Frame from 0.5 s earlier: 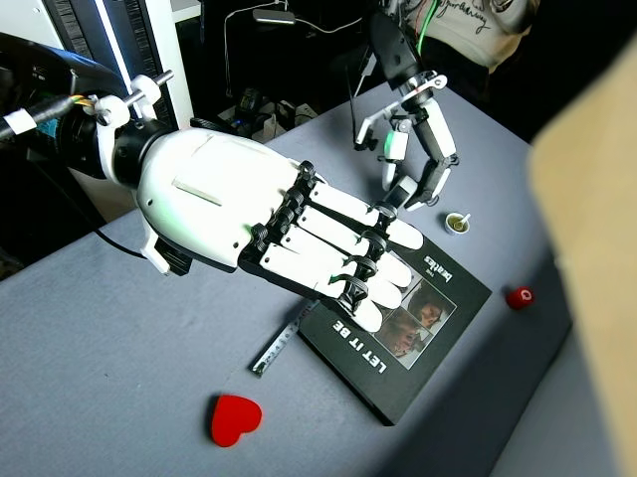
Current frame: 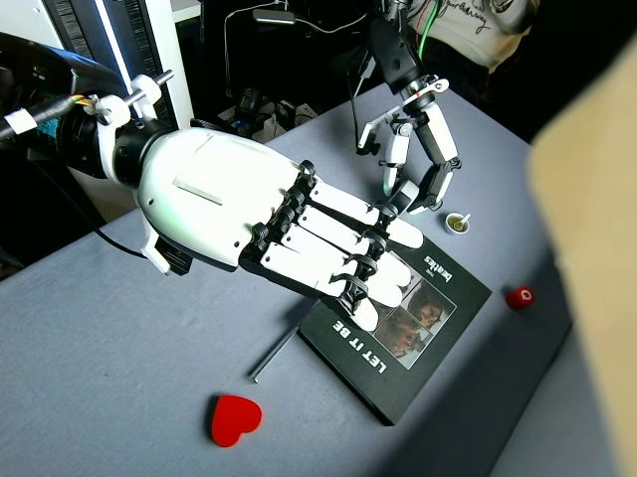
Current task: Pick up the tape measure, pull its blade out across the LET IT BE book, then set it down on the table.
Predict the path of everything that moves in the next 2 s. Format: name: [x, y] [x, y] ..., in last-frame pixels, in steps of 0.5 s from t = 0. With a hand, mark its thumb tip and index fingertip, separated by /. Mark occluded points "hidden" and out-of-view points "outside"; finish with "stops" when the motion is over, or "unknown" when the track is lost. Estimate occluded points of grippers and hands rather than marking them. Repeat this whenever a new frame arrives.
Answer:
tape measure: [401, 198] [398, 212] stops
left white robot hand: [324, 211]/[420, 241] [324, 212]/[419, 242] [324, 210]/[420, 241] [317, 219]/[364, 258] [306, 213]/[315, 233]
right white robot hand: [388, 194]/[410, 212] [397, 199]/[433, 223] [446, 181]/[499, 206] [436, 186]/[472, 218] [381, 175]/[423, 178]

